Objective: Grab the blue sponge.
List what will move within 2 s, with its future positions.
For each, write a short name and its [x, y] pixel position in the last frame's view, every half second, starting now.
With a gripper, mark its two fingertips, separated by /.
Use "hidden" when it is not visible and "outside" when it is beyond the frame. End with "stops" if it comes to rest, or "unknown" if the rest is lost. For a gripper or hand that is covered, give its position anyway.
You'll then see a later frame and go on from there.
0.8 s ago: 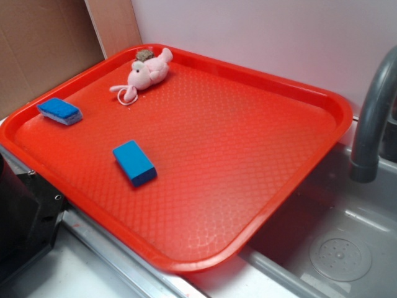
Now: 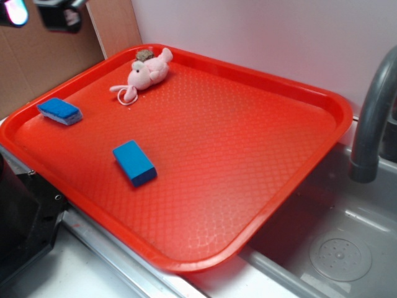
blue sponge: [60, 111] [60, 111] [60, 111] [70, 91] [88, 57]
robot's right gripper: [24, 23]/[68, 26] [24, 49]/[71, 37] [41, 93]/[80, 74] [55, 114]/[92, 99] [57, 89]/[85, 81]

